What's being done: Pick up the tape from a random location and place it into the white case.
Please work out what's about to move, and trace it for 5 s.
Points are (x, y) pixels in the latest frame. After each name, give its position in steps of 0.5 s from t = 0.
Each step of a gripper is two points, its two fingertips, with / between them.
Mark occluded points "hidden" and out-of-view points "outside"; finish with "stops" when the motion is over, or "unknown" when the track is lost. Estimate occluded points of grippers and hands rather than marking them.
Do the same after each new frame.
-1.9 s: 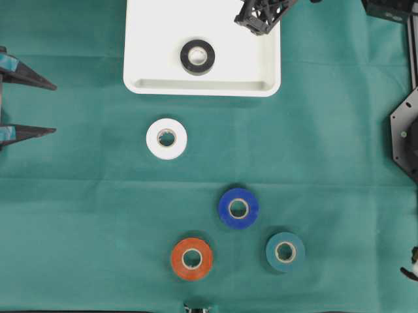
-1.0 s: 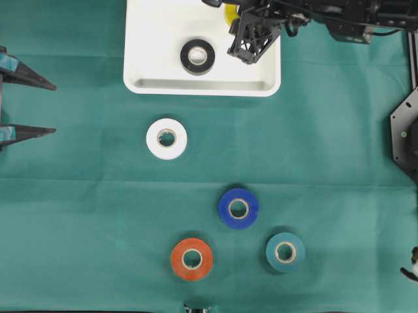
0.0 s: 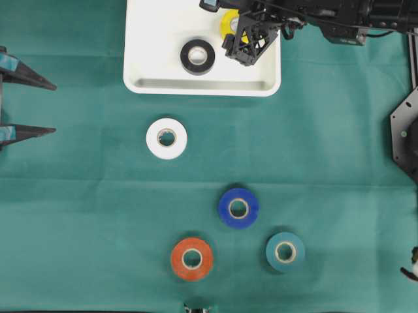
robot's left gripper: (57, 87)/(54, 133) (57, 87)/(54, 133) (57, 87)/(54, 133) (56, 87)/(54, 133) (56, 87)/(54, 133) (56, 87)/(54, 133) (56, 87)/(54, 133) (56, 87)/(54, 133) (56, 87)/(54, 133) (59, 104)/(51, 151) (58, 122)/(45, 169)
robot's right gripper: (222, 44)/(242, 9) (229, 34)/outside (246, 3)/outside (237, 23)/outside (217, 105)/(229, 55) (242, 103)/(253, 51) (319, 100)/(329, 49) (331, 115)/(337, 69) stops

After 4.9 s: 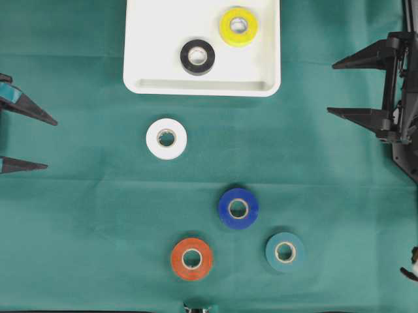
robot's left gripper: (58, 121)/(46, 168) (59, 123)/(45, 170) (72, 125)/(59, 172) (122, 146)/(107, 195) (198, 173)/(184, 224) (261, 195)/(247, 247) (308, 215)/(294, 268) (316, 218)/(302, 271) (312, 213)/(300, 263) (317, 214)/(309, 265) (315, 216)/(307, 267)

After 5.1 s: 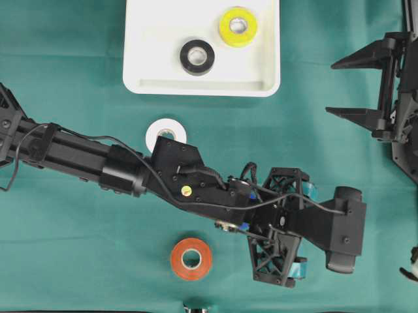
teal tape roll: (285, 252) (285, 252) (285, 252) (285, 252) (284, 251) (282, 251) (282, 251) (276, 248) (281, 240) (278, 234) (264, 231)
robot's left gripper: (315, 216)/(307, 267) (301, 215)/(295, 262) (290, 220)/(285, 261) (289, 219)/(284, 259) (289, 219)/(285, 256) (286, 233)/(285, 243) (286, 233)/(285, 243) (282, 232)/(281, 242) (293, 222)/(292, 233) (289, 209)/(287, 222) (285, 208)/(284, 221)

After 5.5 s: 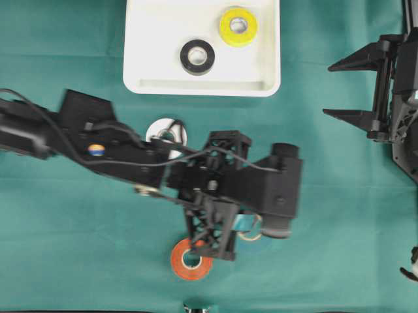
teal tape roll: (251, 228) (205, 216) (160, 205) (154, 192) (162, 145) (163, 67) (157, 27) (155, 28) (155, 40) (155, 51) (157, 60)
robot's left gripper: (256, 204)/(254, 217) (190, 190)/(188, 203) (155, 180)/(153, 192) (157, 176)/(155, 189) (165, 122)/(165, 134) (158, 40)/(162, 51) (148, 5)/(153, 14) (147, 7)/(152, 16) (148, 28)/(153, 37) (149, 41)/(154, 49) (148, 44)/(153, 51)

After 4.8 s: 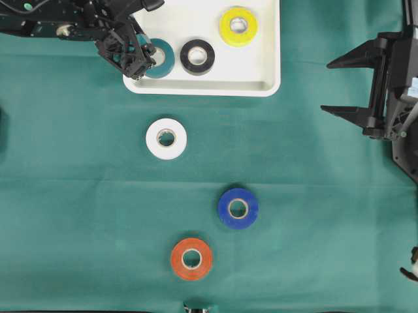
teal tape roll: (155, 58) (160, 64) stops
robot's left gripper: (149, 43)/(154, 51) (145, 38)/(157, 57) (141, 31)/(162, 64) (141, 19)/(163, 54) outside/(156, 31) outside/(140, 23) (139, 36)/(150, 86) (147, 65)/(152, 118) (140, 66)/(144, 120) (104, 56)/(105, 114) (81, 60)/(80, 117)
robot's right gripper: (323, 110)/(332, 66) (323, 110)/(332, 65) (323, 110)/(332, 66) (323, 110)/(332, 66) (323, 110)/(332, 65) (323, 110)/(332, 65) (323, 109)/(332, 65) (323, 108)/(332, 64) (323, 108)/(332, 63) (328, 104)/(338, 58) (334, 101)/(344, 54)

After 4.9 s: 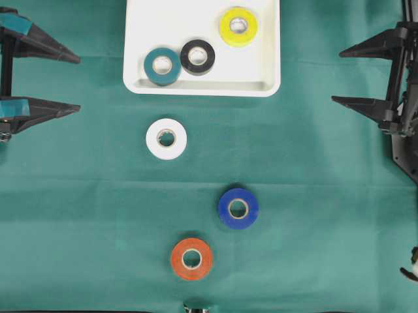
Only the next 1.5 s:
robot's left gripper: (82, 57)/(81, 115) (81, 68)/(80, 122) (82, 74)/(81, 126) (82, 74)/(81, 126)

